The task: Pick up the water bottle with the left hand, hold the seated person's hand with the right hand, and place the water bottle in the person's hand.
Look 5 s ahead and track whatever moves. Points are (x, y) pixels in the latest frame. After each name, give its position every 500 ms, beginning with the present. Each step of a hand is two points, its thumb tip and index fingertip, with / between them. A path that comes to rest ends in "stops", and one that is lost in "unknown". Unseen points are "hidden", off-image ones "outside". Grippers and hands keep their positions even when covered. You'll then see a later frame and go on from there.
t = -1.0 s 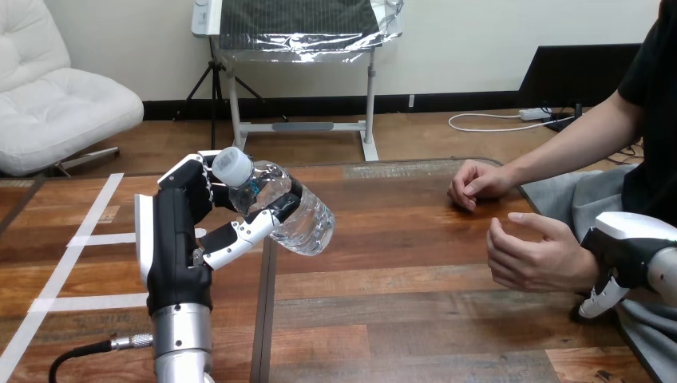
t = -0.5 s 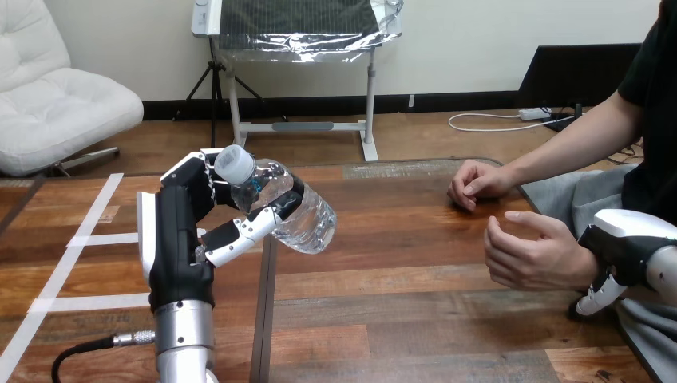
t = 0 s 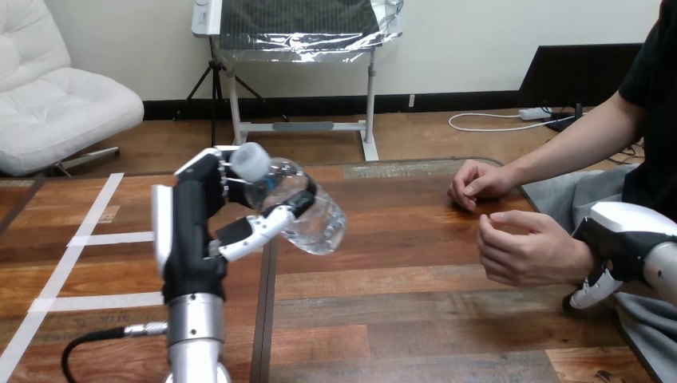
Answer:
clear plastic water bottle: (293, 201) (320, 201) (353, 197) (379, 197) (393, 197) (397, 197) (396, 196) (399, 195) (406, 195) (411, 193) (419, 188)
left robot hand: (313, 195)/(274, 166) (344, 195)/(306, 163) (376, 192)/(341, 158) (402, 193)/(367, 157) (419, 195)/(383, 157) (426, 199)/(390, 157) (426, 200)/(390, 157) (431, 200)/(394, 157) (437, 200)/(400, 156) (440, 199)/(403, 152) (446, 201)/(405, 139)
right robot hand: (566, 305)/(574, 243) (557, 294)/(566, 234) (546, 284)/(556, 221) (534, 275)/(545, 209) (521, 268)/(531, 200) (507, 263)/(514, 194) (498, 260)/(504, 190) (497, 260)/(501, 189) (501, 260)/(504, 187) (507, 259)/(509, 183) (517, 257)/(511, 179)
human hand on the left: (491, 217)/(482, 216) (476, 216)/(465, 216) (462, 215)/(442, 235) (447, 204)/(426, 253) (429, 195)/(414, 252) (423, 189)/(386, 250) (416, 186)/(373, 238) (418, 186)/(377, 230) (424, 186)/(383, 228) (428, 184)/(388, 227) (435, 184)/(399, 229)

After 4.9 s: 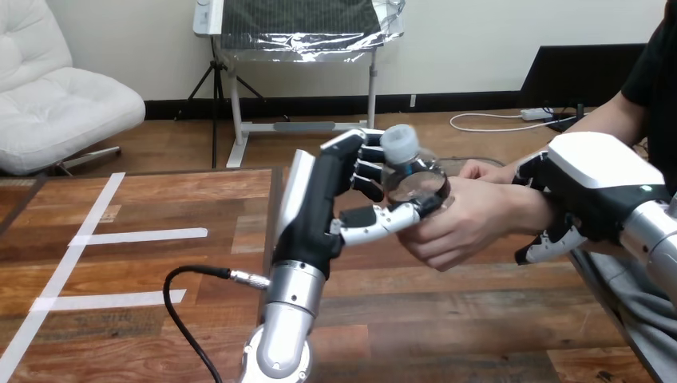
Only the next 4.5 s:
clear plastic water bottle: (417, 188) (428, 186) (441, 190) (453, 199) (456, 205) (454, 202) (452, 202) (446, 202) (432, 203) (419, 204)
left robot hand: (440, 199)/(402, 143) (470, 211)/(418, 126) (472, 197)/(401, 104) (467, 187)/(394, 97) (470, 187)/(395, 98) (467, 186)/(395, 98) (426, 180)/(374, 104) (386, 178)/(352, 108) (347, 184)/(329, 112) (309, 189)/(305, 116)
right robot hand: (516, 257)/(514, 180) (518, 258)/(501, 176) (520, 263)/(498, 168) (518, 266)/(494, 167) (515, 267)/(492, 167) (506, 264)/(489, 165) (481, 218)/(478, 136) (464, 189)/(466, 119) (457, 185)/(452, 119) (451, 182)/(438, 119)
human hand on the left: (433, 184)/(398, 230) (444, 183)/(406, 225) (456, 187)/(419, 230) (465, 195)/(428, 227) (469, 201)/(431, 230) (468, 199)/(429, 226) (468, 199)/(429, 226) (463, 200)/(423, 225) (451, 201)/(410, 225) (439, 203)/(396, 225)

